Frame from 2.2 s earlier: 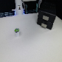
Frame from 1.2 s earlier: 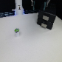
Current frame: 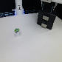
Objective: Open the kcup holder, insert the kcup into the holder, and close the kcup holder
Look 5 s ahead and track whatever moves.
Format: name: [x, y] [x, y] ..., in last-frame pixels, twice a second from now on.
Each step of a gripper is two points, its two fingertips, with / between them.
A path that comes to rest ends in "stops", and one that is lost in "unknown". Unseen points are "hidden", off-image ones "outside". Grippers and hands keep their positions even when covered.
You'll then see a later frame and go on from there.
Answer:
black K-cup holder drawer with silver handle: [47, 15] [47, 15] [47, 15] [47, 15] [47, 16] [47, 16] [46, 17] [46, 18] [46, 20] [45, 22] [45, 24]
robot gripper with teal finger pads: [42, 10]/[51, 12] [43, 14]/[51, 16] [43, 17]/[50, 19] [42, 19]/[49, 21] [42, 19]/[49, 22] [42, 20]/[48, 23] [42, 21]/[48, 24] [41, 24]/[47, 27] [40, 27]/[47, 30] [39, 30]/[46, 33] [37, 32]/[46, 37]

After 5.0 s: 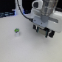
robot gripper with teal finger pads: [37, 32]/[46, 37] [36, 30]/[46, 37] [33, 27]/[40, 36] [30, 24]/[35, 34] [26, 23]/[29, 34] [22, 24]/[23, 35] [17, 26]/[17, 37] [15, 28]/[14, 38] [17, 27]/[16, 38] [18, 26]/[18, 36] [18, 25]/[19, 35]

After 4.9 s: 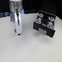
white K-cup with green lid: [17, 32] [17, 32] [17, 32] [17, 32] [17, 33] [17, 33] [18, 30] [21, 22] [25, 15] [31, 11] [35, 11]
robot gripper with teal finger pads: [18, 25]/[19, 35] [18, 25]/[19, 35] [18, 26]/[19, 35] [18, 28]/[19, 37] [17, 29]/[18, 38] [17, 31]/[18, 38] [18, 29]/[19, 34] [21, 22]/[23, 26] [25, 14]/[28, 18] [30, 11]/[34, 14] [33, 11]/[38, 14]

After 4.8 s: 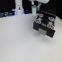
white K-cup with green lid: [34, 10] [36, 12] [38, 13] [40, 14] [43, 14] [43, 15] [44, 16] [44, 17] [45, 17] stops
robot gripper with teal finger pads: [33, 10]/[37, 13] [34, 12]/[39, 15] [36, 14]/[41, 17] [38, 14]/[43, 17] [40, 15]/[45, 17] [41, 16]/[46, 18] [41, 17]/[47, 19] [42, 18]/[47, 20] [43, 18]/[48, 20] stops

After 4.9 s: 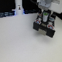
white K-cup with green lid: [45, 17] [45, 18] [45, 18] [45, 19] [45, 21] [45, 22] [45, 22] [45, 22] [45, 22] [45, 22] hidden
robot gripper with teal finger pads: [43, 18]/[48, 20] [43, 18]/[48, 21] [42, 19]/[48, 21] [42, 20]/[47, 22] [42, 18]/[49, 21] [42, 16]/[51, 19] [41, 15]/[51, 17] [38, 16]/[49, 19] [34, 20]/[45, 24] [35, 28]/[46, 32] [36, 31]/[47, 35]

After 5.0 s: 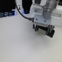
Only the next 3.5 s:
black K-cup holder drawer with silver handle: [44, 24] [45, 23] [45, 21] [46, 19] [46, 17] [47, 16] [47, 15] [47, 15]
robot gripper with teal finger pads: [36, 31]/[47, 35] [38, 32]/[48, 33] [41, 30]/[50, 31] [44, 27]/[52, 27] [47, 23]/[55, 23] [49, 20]/[56, 19] [51, 19]/[58, 17] [53, 15]/[59, 14]

